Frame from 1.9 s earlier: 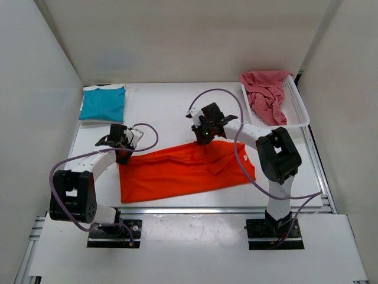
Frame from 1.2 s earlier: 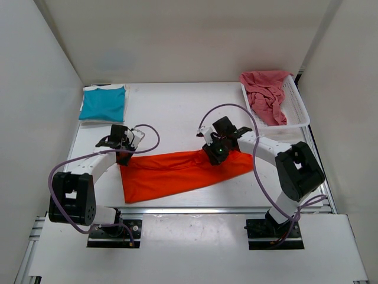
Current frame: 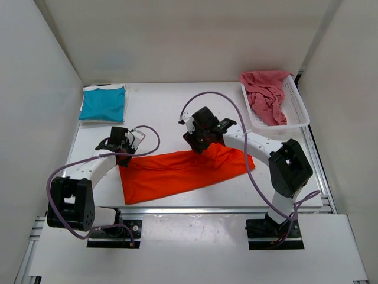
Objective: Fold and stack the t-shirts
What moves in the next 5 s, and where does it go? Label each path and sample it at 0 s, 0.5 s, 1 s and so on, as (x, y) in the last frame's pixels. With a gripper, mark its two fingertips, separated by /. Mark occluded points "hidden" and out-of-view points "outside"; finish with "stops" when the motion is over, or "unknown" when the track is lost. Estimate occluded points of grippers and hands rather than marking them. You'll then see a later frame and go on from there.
orange t-shirt: (184, 172) (184, 172) (184, 172) (184, 172) (182, 160) (181, 154) (179, 154) (178, 159) (179, 163) stops
robot's left gripper: (125, 161)/(125, 161) (125, 161)/(125, 161) (125, 160)/(125, 160) (125, 160)/(125, 160) (123, 141)/(123, 141) (120, 137)/(120, 137) (118, 140)/(118, 140) (121, 155)/(121, 155) (121, 164)/(128, 170) (122, 168)/(125, 172) (118, 155)/(118, 155)
robot's right gripper: (194, 151)/(199, 145) (198, 148)/(207, 141) (196, 151)/(201, 147) (204, 150)/(204, 150) (219, 122)/(219, 122) (225, 109)/(225, 109) (218, 101)/(218, 101) (222, 132)/(222, 132) (225, 148)/(225, 148) (225, 148)/(225, 148) (226, 133)/(226, 133)

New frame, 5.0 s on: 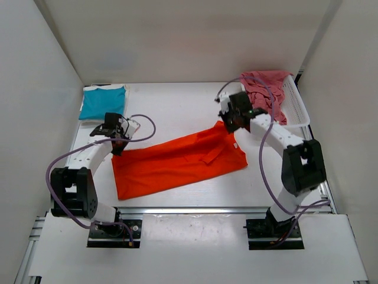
orange t-shirt: (180, 162) (181, 154) (180, 161) (180, 163) (180, 164) (180, 164) (179, 164) (179, 163) (179, 163) (179, 157) (176, 152)
robot's left gripper: (117, 152)/(117, 152) (112, 146)/(112, 146) (116, 169)/(116, 169) (112, 167)/(118, 174) (113, 159)/(122, 170) (105, 164)/(116, 172) (103, 169)/(112, 176) (104, 155)/(114, 161) (101, 156)/(111, 162) (97, 163)/(107, 169) (101, 157)/(112, 163)
robot's right gripper: (226, 128)/(226, 128) (223, 114)/(223, 114) (229, 153)/(229, 153) (230, 162)/(232, 160) (222, 144)/(222, 144) (205, 155)/(205, 155) (202, 169)/(202, 169) (221, 125)/(221, 125) (228, 144)/(228, 144) (220, 124)/(220, 124) (200, 94)/(209, 91)

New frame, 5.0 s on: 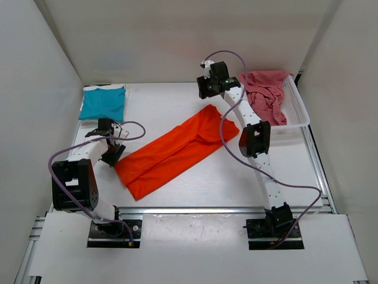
orange t-shirt: (176, 152) (176, 152) (176, 152) (176, 152) (174, 151) (171, 139) stops
robot's left gripper: (101, 159)/(111, 165) (109, 146)/(122, 151) (107, 153)/(120, 158) (109, 156)/(124, 158) (110, 156)/(124, 156) (112, 155)/(125, 156) (118, 153)/(132, 156) (119, 150)/(133, 153) (112, 160)/(127, 161) (109, 160)/(124, 160) (112, 159)/(127, 161)
robot's right gripper: (199, 96)/(208, 93) (204, 100)/(216, 94) (226, 151)/(236, 150) (230, 136)/(237, 138) (228, 131)/(230, 131) (207, 100)/(207, 100) (197, 85)/(210, 81) (199, 129)/(210, 122) (181, 193)/(180, 177) (173, 194)/(173, 180) (173, 188)/(173, 188)

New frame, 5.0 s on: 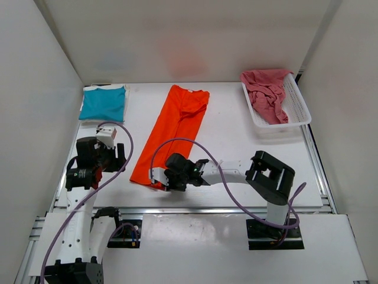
orange t-shirt: (171, 138) (183, 145) (183, 144) (182, 143) (182, 138) (181, 129) (182, 124) (184, 119) (184, 115) stops
robot's left gripper: (111, 159)/(126, 161) (142, 158)/(148, 172) (158, 182)/(153, 196) (162, 187)/(155, 198) (162, 190)/(162, 190) (160, 155)/(160, 155) (163, 136)/(163, 136) (169, 124)/(169, 124) (172, 116)/(172, 116) (161, 105)/(167, 111) (157, 128)/(162, 140)
robot's right gripper: (171, 188)/(171, 188) (201, 193)/(201, 193) (201, 188)/(201, 188) (199, 188)/(199, 188) (199, 188)/(199, 188) (195, 162)/(195, 162) (197, 134)/(197, 134) (200, 120)/(200, 120) (202, 116)/(202, 116) (209, 103)/(210, 102) (204, 131)/(208, 126)

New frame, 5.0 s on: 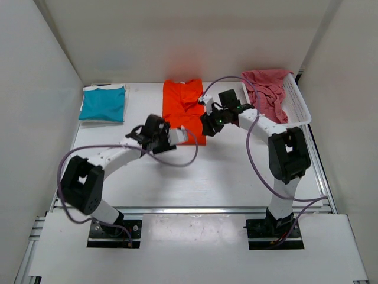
orange t-shirt: (184, 112) (184, 112) (184, 112) (184, 113) (184, 118) (190, 137) (194, 157) (198, 163) (203, 156) (207, 152) (207, 151)
robot's left gripper: (159, 133)/(162, 146) (162, 138)/(164, 152) (168, 139)/(168, 143) (168, 142)/(168, 142) (166, 145)/(166, 145) (160, 166)/(160, 166) (166, 167)/(166, 167) (187, 143)/(187, 143) (194, 131)/(194, 131) (200, 119)/(205, 125) (185, 126)/(192, 133)
robot's right gripper: (203, 134)/(207, 128) (198, 144)/(202, 137) (201, 146)/(206, 138) (201, 143)/(203, 140) (202, 145)/(202, 145) (200, 171)/(200, 171) (206, 185)/(206, 185) (216, 165)/(216, 165) (223, 155)/(223, 155) (234, 142)/(236, 142) (224, 146)/(224, 146)

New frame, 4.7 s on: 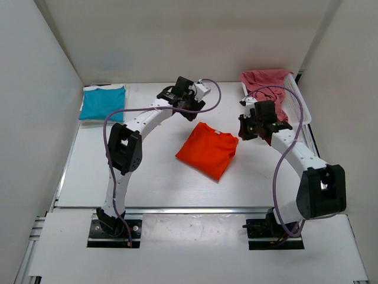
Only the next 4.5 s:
orange t-shirt: (207, 151) (207, 151) (206, 148) (205, 143) (204, 141) (204, 141) (204, 140) (202, 137) (198, 133) (195, 129)
robot's left gripper: (189, 111)/(196, 118) (188, 134)/(195, 141) (178, 135)/(186, 140) (174, 130)/(188, 136) (179, 127)/(193, 131) (183, 121)/(194, 125) (186, 126)/(191, 128) (187, 125)/(187, 125) (179, 113)/(179, 113) (170, 111)/(179, 113)
robot's right gripper: (238, 135)/(238, 135) (225, 154)/(225, 154) (221, 142)/(221, 142) (219, 127)/(219, 127) (224, 133)/(225, 133) (225, 133)/(230, 132) (223, 133)/(226, 133) (223, 128)/(223, 128) (219, 116)/(219, 116) (220, 116)/(223, 115)

